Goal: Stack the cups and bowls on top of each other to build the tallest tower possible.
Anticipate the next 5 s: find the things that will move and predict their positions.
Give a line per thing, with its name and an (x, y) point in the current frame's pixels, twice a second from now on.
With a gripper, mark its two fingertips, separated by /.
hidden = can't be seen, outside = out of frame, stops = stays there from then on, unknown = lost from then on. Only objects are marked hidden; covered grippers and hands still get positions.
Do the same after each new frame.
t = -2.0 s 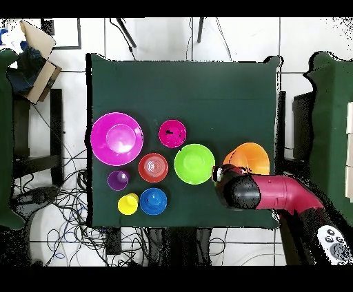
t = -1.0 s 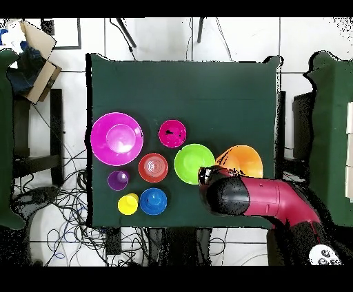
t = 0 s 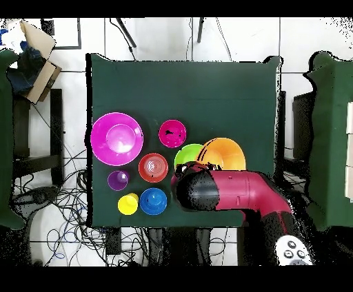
orange bowl: (221, 166) (206, 165) (203, 163) (207, 161) (208, 160) (207, 162) (207, 163) (209, 164) (203, 163) (194, 162) (194, 162)
gripper: (196, 166)/(196, 166) (182, 168)/(182, 168) (180, 167)/(180, 167) (183, 162)/(183, 162) (184, 159)/(184, 159) (184, 160)/(186, 160) (181, 162)/(192, 162) (187, 161)/(198, 161) (192, 161)/(204, 163) stops

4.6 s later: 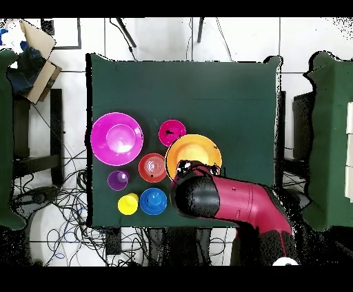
gripper: (194, 162)/(207, 164) (191, 161)/(203, 164) (173, 161)/(186, 162) (170, 152)/(183, 153) (175, 152)/(187, 153) (158, 141)/(170, 142) (135, 135)/(147, 136) (141, 132)/(153, 133) (149, 130)/(162, 131) (147, 135)/(159, 136) (143, 139)/(154, 140)

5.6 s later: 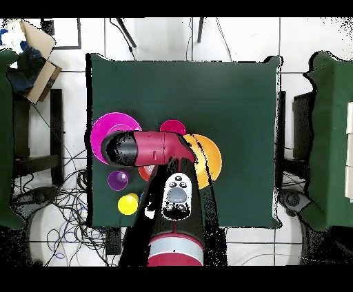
gripper: (142, 138)/(154, 140) (140, 137)/(151, 139) (133, 138)/(143, 141) (133, 138)/(144, 141) (137, 138)/(147, 140) (138, 140)/(148, 142) (139, 140)/(148, 143) (137, 142)/(146, 144) (136, 143)/(146, 146) (137, 141)/(143, 143) (136, 142)/(141, 143)

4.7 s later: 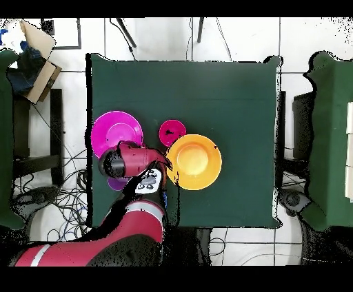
large magenta bowl: (117, 137) (115, 136) (114, 136) (113, 132) (118, 137) (123, 138) (131, 137) (142, 135) (151, 138) (163, 140) (180, 139)
gripper: (137, 142)/(143, 143) (136, 142)/(141, 143) (135, 139)/(140, 141) (133, 136)/(133, 136) (140, 141)/(140, 141) (146, 144)/(146, 144) (157, 143)/(157, 143) (169, 142)/(169, 142) (179, 145)/(179, 145) (193, 148)/(193, 148) (212, 147)/(212, 147)

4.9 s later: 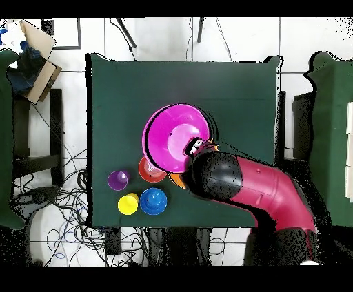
large magenta bowl: (176, 138) (199, 144) (199, 151) (192, 154) (189, 156) (189, 157) (190, 160) (188, 166) (185, 167) (180, 166) (174, 165)
gripper: (210, 147)/(210, 147) (231, 153)/(231, 153) (229, 157)/(229, 157) (221, 159)/(221, 159) (218, 158)/(218, 158) (221, 158)/(221, 158) (221, 161)/(221, 161) (215, 166)/(215, 166) (213, 167)/(213, 167) (208, 164)/(208, 164) (199, 162)/(199, 162)

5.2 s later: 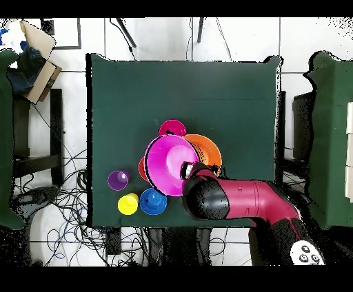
large magenta bowl: (172, 165) (173, 165) (180, 165) (183, 167) (182, 167) (179, 165) (181, 165) (183, 165) (184, 166) (187, 165) (190, 165)
gripper: (199, 162)/(199, 162) (200, 162)/(200, 162) (207, 163)/(207, 163) (211, 166)/(211, 166) (205, 168)/(205, 168) (203, 169)/(203, 169) (205, 166)/(205, 166) (208, 163)/(208, 163) (209, 164)/(209, 164) (204, 164)/(215, 165) (206, 162)/(217, 164)

